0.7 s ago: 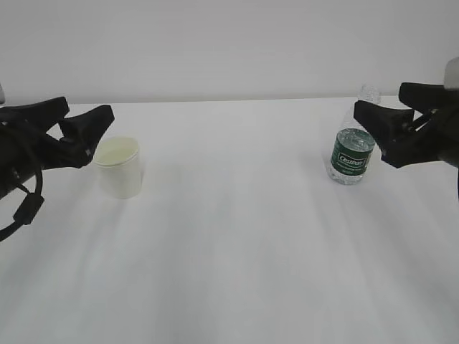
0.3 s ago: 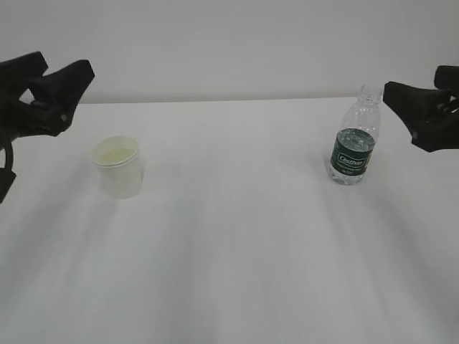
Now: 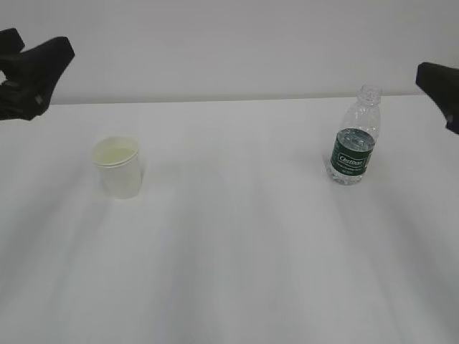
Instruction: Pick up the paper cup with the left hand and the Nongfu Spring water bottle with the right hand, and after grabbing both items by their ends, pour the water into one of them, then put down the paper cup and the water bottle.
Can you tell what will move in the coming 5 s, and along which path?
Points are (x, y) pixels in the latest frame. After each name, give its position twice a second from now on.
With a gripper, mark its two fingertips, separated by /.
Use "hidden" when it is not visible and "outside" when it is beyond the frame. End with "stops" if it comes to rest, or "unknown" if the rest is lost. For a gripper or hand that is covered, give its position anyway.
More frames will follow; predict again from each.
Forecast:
robot's left gripper: (17, 39)/(58, 44) outside outside outside stops
robot's right gripper: (424, 76)/outside outside outside outside stops

